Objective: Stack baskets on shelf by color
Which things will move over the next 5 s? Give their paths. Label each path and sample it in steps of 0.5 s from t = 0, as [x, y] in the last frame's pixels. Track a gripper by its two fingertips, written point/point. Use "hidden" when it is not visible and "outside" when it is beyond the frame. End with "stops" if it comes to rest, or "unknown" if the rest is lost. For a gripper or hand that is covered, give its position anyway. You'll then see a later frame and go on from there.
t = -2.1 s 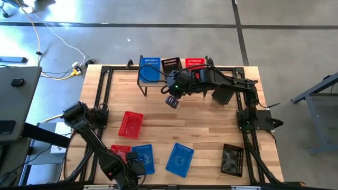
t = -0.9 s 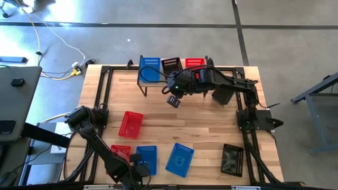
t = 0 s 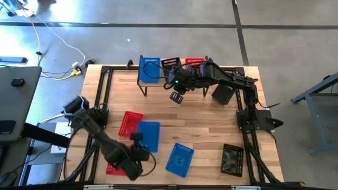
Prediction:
blue plastic basket: [148, 136] [146, 105] [145, 83] [148, 73] [147, 65] [149, 66] [150, 66] [150, 67] stops
robot's left gripper: [145, 149]/[145, 149] [144, 117]/[144, 117] [142, 98]/[142, 98] [144, 87]/[144, 87] [144, 78]/[144, 78] [145, 77]/[145, 77] [147, 77]/[147, 77] [147, 75]/[147, 78] [148, 74]/[148, 79] [150, 84]/[149, 90] [149, 92]/[149, 97]
robot's right gripper: [176, 87]/[178, 84] [178, 87]/[179, 85] [178, 83]/[180, 81] [185, 74]/[187, 72] [187, 74]/[189, 71] [187, 73]/[189, 71] [187, 74]/[189, 72] [186, 81]/[188, 79] [187, 100]/[189, 97] [191, 119]/[193, 116] [203, 138]/[204, 135]

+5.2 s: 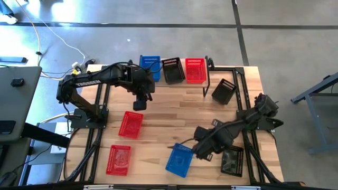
black plastic basket: [232, 160] [232, 160] [232, 160] [232, 160] [232, 160] [232, 160] [226, 154] [218, 146] [205, 129] [192, 108] [183, 86]
robot's left gripper: [149, 93]/[149, 99] [149, 98]/[149, 104] [149, 99]/[149, 104] [149, 99]/[149, 104] [149, 99]/[149, 104] [149, 99]/[149, 104] [149, 99]/[149, 104] [149, 96]/[149, 102] [147, 87]/[148, 93] [145, 82]/[147, 87] [145, 82]/[147, 87]
robot's right gripper: [207, 142]/[209, 139] [220, 151]/[221, 148] [228, 169]/[229, 166] [232, 178]/[233, 171] [232, 179]/[233, 173] [235, 177]/[236, 172] [234, 174]/[234, 174] [221, 163]/[221, 162] [206, 145]/[206, 145] [193, 122]/[193, 122] [188, 101]/[188, 101]

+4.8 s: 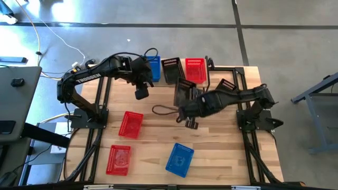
black plastic basket: [185, 94] [179, 71] [175, 62] [174, 60] [173, 63] [173, 66] [174, 67] stops
robot's left gripper: [145, 82]/[147, 87] [145, 82]/[147, 87] [145, 82]/[147, 87] [145, 84]/[148, 88] [146, 88]/[149, 92] [146, 89]/[149, 93] [146, 89]/[149, 93] [146, 88]/[149, 93] [146, 88]/[149, 93] [146, 89]/[148, 94] [137, 95]/[141, 99]
robot's right gripper: [189, 108]/[189, 108] [186, 85]/[186, 85] [182, 73]/[182, 73] [182, 74]/[182, 74] [183, 76]/[183, 76] [183, 78]/[183, 78] [184, 78]/[184, 78] [182, 79]/[182, 76] [180, 78]/[180, 75] [182, 78]/[182, 75] [183, 80]/[183, 77]

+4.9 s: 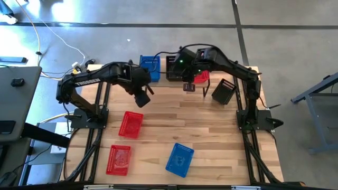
red plastic basket: [131, 125] [131, 125] [131, 125] [131, 125] [131, 125] [131, 125] [137, 126] [145, 121] [152, 115] [154, 108] [155, 105]
robot's left gripper: [140, 93]/[143, 97] [130, 105]/[134, 108] [123, 114]/[128, 117] [120, 117]/[125, 119] [123, 119]/[127, 121] [125, 118]/[126, 119] [130, 119]/[130, 119] [140, 114]/[141, 114] [146, 108]/[146, 108] [147, 101]/[147, 101] [147, 99]/[147, 99]
robot's right gripper: [182, 79]/[182, 76] [183, 79]/[183, 76] [185, 80]/[185, 77] [183, 90]/[183, 88] [182, 105]/[182, 102] [183, 116]/[182, 113] [179, 124]/[178, 120] [178, 125]/[177, 122] [170, 127]/[168, 124] [159, 129]/[157, 125] [157, 125]/[155, 118]

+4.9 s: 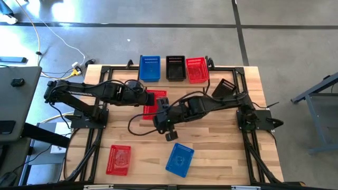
red plastic basket: [155, 105] [156, 105] [159, 105] [164, 109] [169, 112] [176, 101] [187, 80] [196, 66] stops
robot's left gripper: [147, 99]/[147, 99] [148, 99]/[148, 99] [151, 100]/[151, 100] [150, 100]/[153, 101] [149, 97]/[152, 99] [145, 92]/[147, 94] [142, 88]/[144, 90] stops
robot's right gripper: [157, 125]/[155, 119] [159, 124]/[157, 118] [162, 120]/[162, 118] [166, 121]/[166, 121] [173, 124]/[173, 124] [179, 116]/[179, 116] [190, 92]/[190, 92] [201, 77]/[201, 77] stops

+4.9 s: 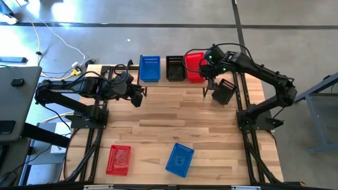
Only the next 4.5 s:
robot's left gripper: [142, 87]/[144, 89] [141, 85]/[144, 87] [141, 85]/[144, 87] [141, 85]/[144, 87] [141, 84]/[144, 86] [140, 78]/[142, 81] [140, 78]/[142, 81] [140, 78]/[142, 82] stops
robot's right gripper: [201, 77]/[201, 77] [201, 75]/[201, 75] [202, 76]/[202, 74] [203, 77]/[203, 73] [210, 80]/[211, 76] [214, 80]/[216, 77] [216, 87]/[219, 85] [216, 99]/[219, 97] [215, 108]/[218, 105] [216, 106]/[219, 103]

